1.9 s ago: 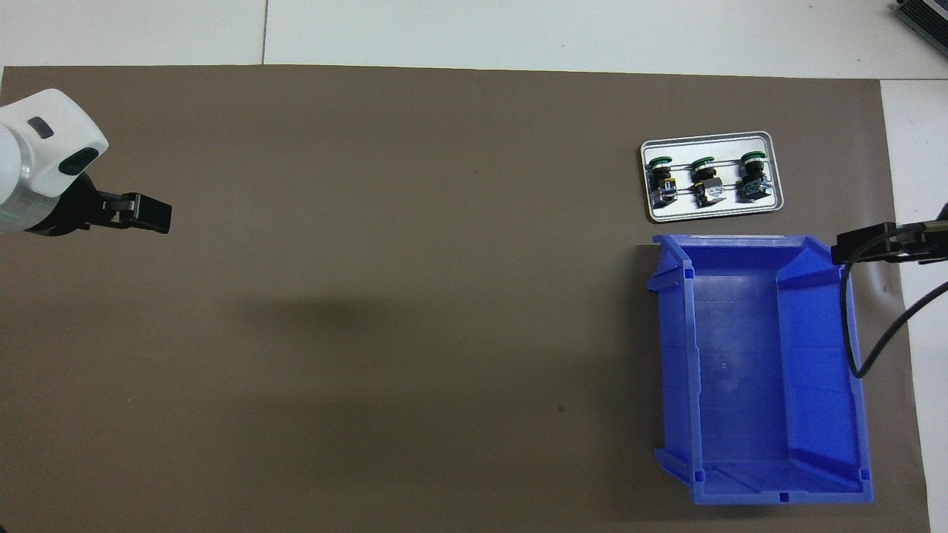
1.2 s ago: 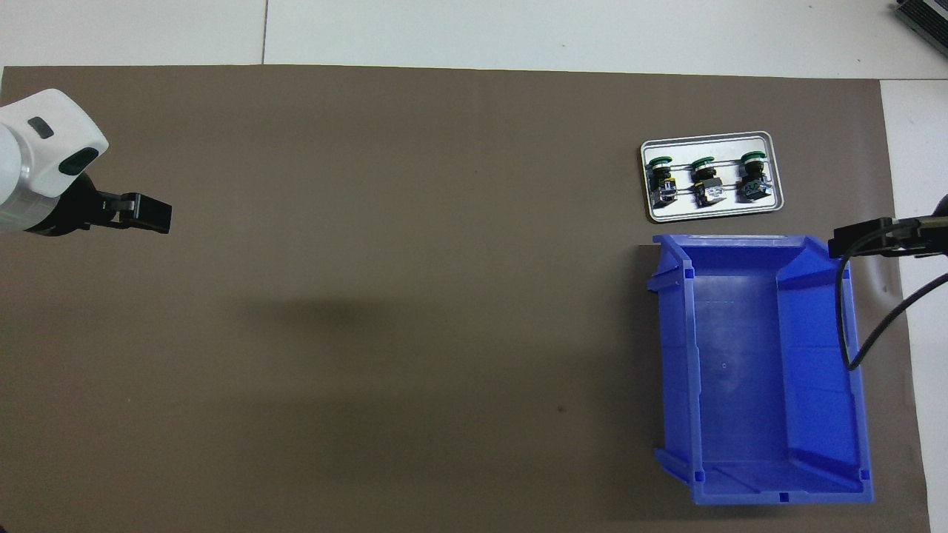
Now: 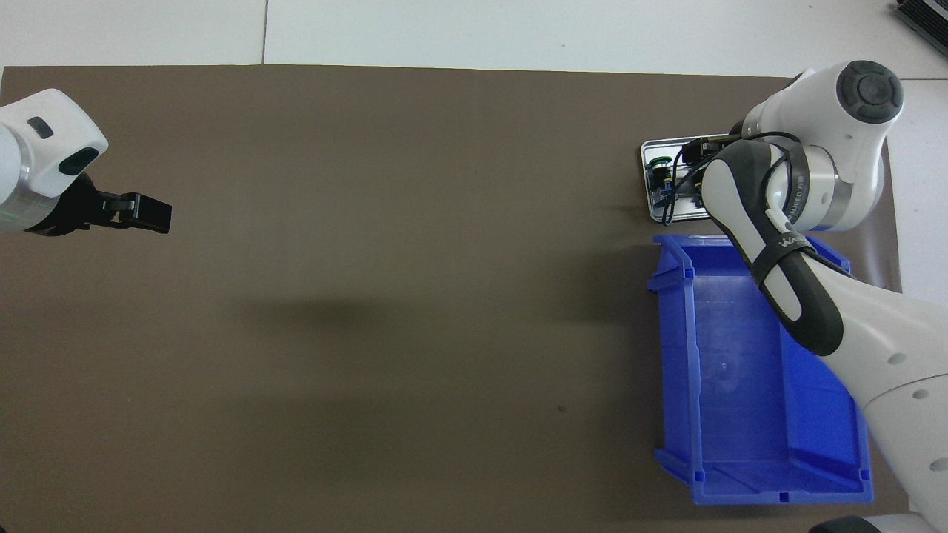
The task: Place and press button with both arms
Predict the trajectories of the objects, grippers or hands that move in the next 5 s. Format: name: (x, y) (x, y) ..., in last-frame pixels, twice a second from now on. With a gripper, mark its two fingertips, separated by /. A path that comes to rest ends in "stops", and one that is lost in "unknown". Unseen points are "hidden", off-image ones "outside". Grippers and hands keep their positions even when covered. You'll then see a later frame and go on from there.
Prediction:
green-capped push button: hidden hidden hidden hidden (588, 166) hidden hidden hidden (388, 308) stops
robot's right gripper: (742, 157)/(691, 159) (731, 175)/(688, 179) (724, 167)/(701, 166) (700, 145)/(682, 126) (548, 199)/(543, 173) (449, 267)/(447, 241) (391, 306)/(389, 283) (390, 313)/(388, 290) (394, 314)/(392, 292) (399, 322)/(386, 269) (520, 251)/(478, 204)

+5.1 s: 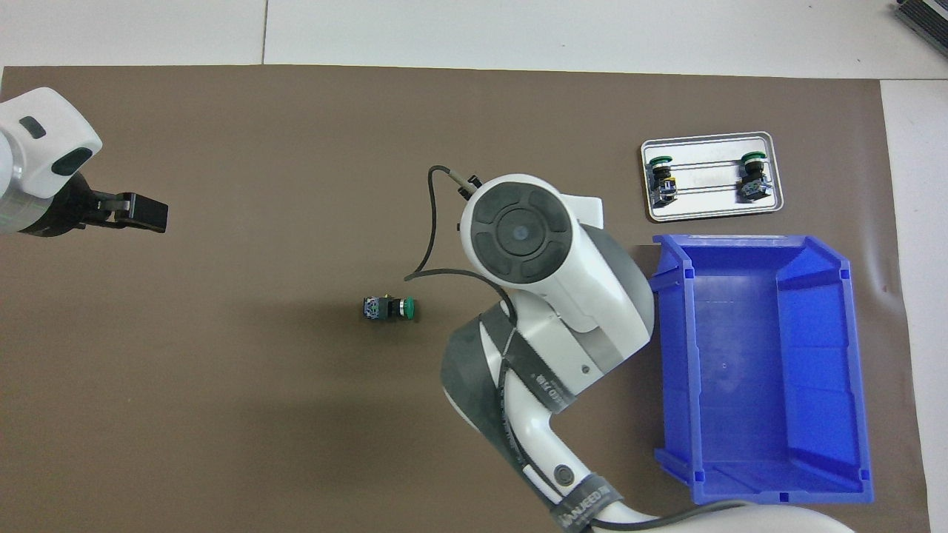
robot's left gripper: (157, 222)/(81, 219) (157, 222)/(81, 219) (157, 222)/(81, 219) (157, 222)/(81, 219) (157, 222)/(81, 219) (157, 222)/(81, 219) (157, 222)/(81, 219) (165, 221)/(90, 217) (256, 227)/(193, 206) (351, 261)/(303, 224) (350, 273)/(309, 227)
robot's right gripper: (537, 245)/(492, 200) (701, 192)/(641, 160) (814, 258)/(747, 235) (918, 248)/(844, 230) outside/(883, 234) outside/(878, 258) outside/(870, 255) outside/(871, 255) outside/(867, 255) stops

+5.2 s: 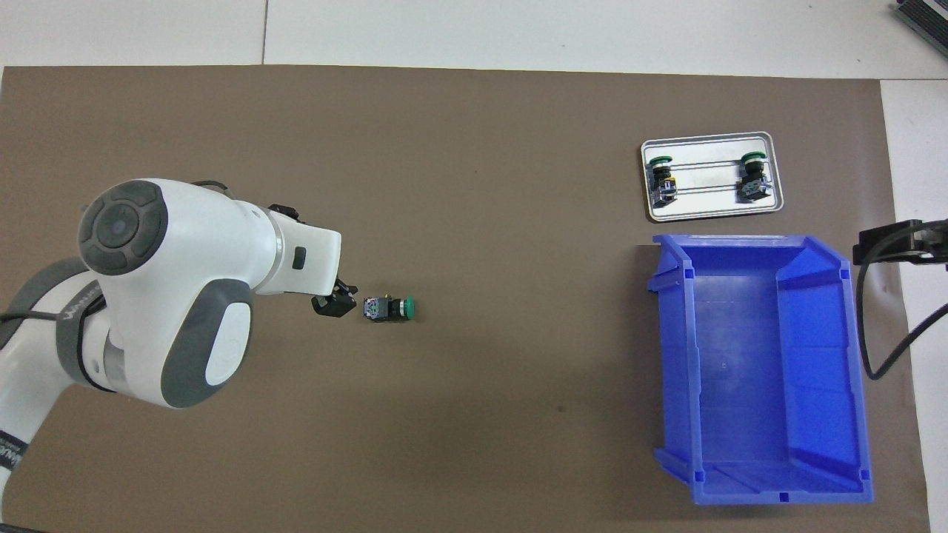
green-capped push button: (388, 308) (388, 308) (388, 308) hidden hidden hidden hidden hidden (350, 238) (309, 223) (267, 206)
robot's left gripper: (350, 288)/(316, 237) (369, 299)/(352, 247) (391, 315)/(380, 271) (403, 324)/(395, 282) (402, 321)/(395, 287) (401, 311)/(397, 294) (397, 305)/(393, 287) (377, 274)/(372, 256) (360, 243)/(354, 225) (327, 233)/(321, 215) (275, 218)/(270, 200)

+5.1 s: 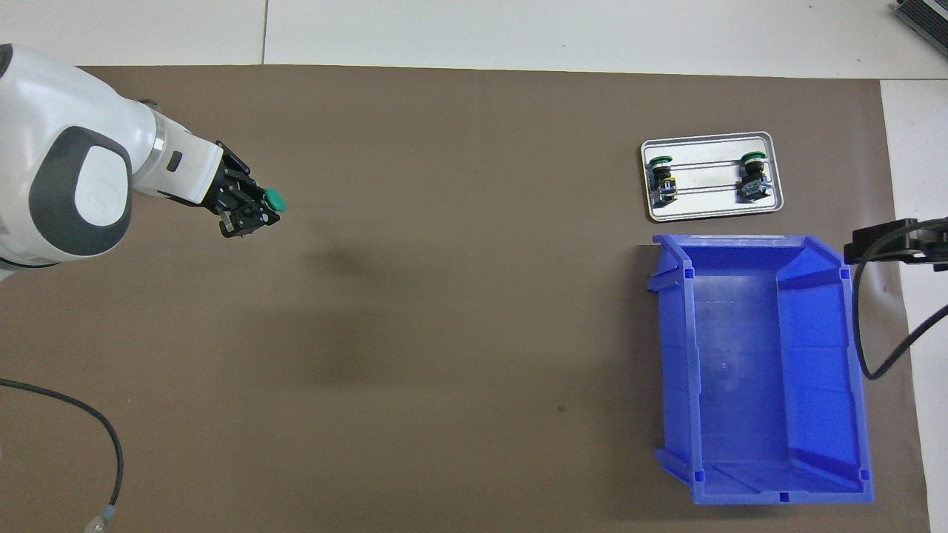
green-capped push button: (262, 204) (260, 211) (266, 224) (294, 253) (321, 279) (343, 289) (362, 307) (370, 325) (371, 332) (372, 341) (372, 344)
robot's left gripper: (272, 216)/(266, 198) (257, 208)/(253, 190) (274, 227)/(269, 209) (306, 257)/(300, 238) (328, 281)/(322, 263) (360, 290)/(353, 272) (369, 307)/(362, 289) (381, 328)/(376, 309) (381, 336)/(376, 316) (382, 345)/(378, 326) (382, 348)/(377, 329)

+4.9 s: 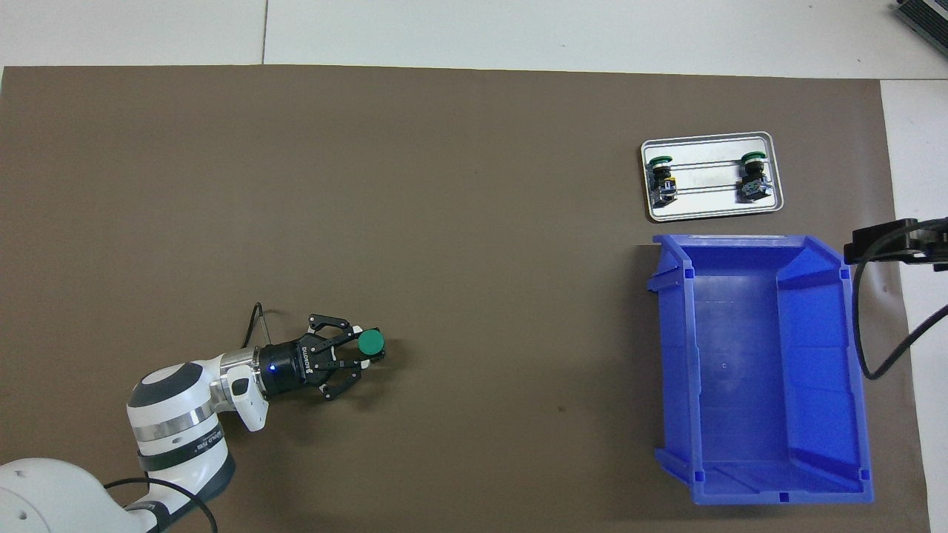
robot's left gripper: (382, 347)/(377, 328) (381, 349)/(376, 330) (380, 349)/(376, 330) (373, 353)/(369, 333) (374, 356)/(369, 333) (369, 377)/(359, 328) (369, 380)/(359, 328) (356, 377)/(347, 326) (298, 322)/(292, 272) (237, 240)/(228, 194) (266, 224)/(222, 186)

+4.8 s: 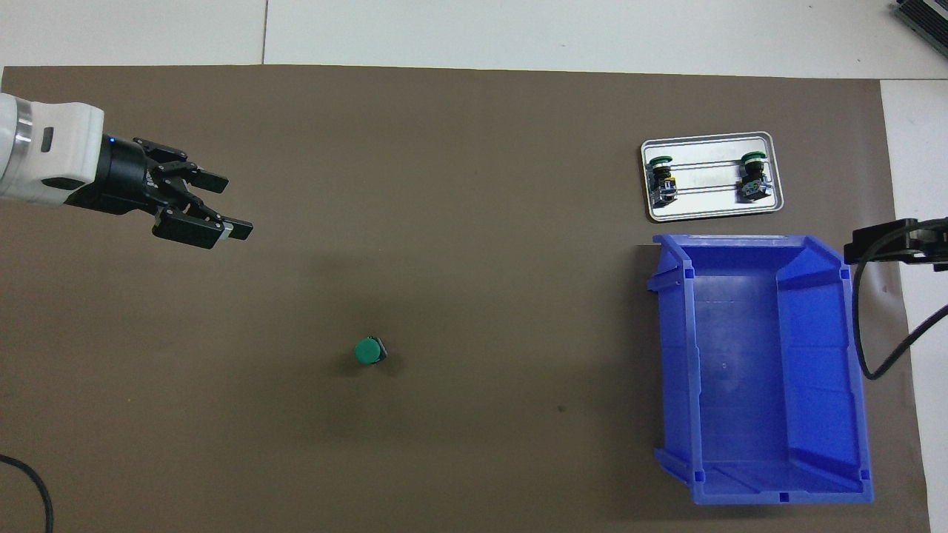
robot's left gripper: (244, 227)/(222, 185) (270, 224)/(204, 195) (211, 217)/(133, 209) (136, 205)/(53, 204) (123, 213)/(39, 214) (128, 215)/(44, 215) (117, 215)/(33, 217) (129, 217)/(46, 217) (230, 262)/(213, 261) (346, 313)/(346, 313) (357, 336)/(357, 336)

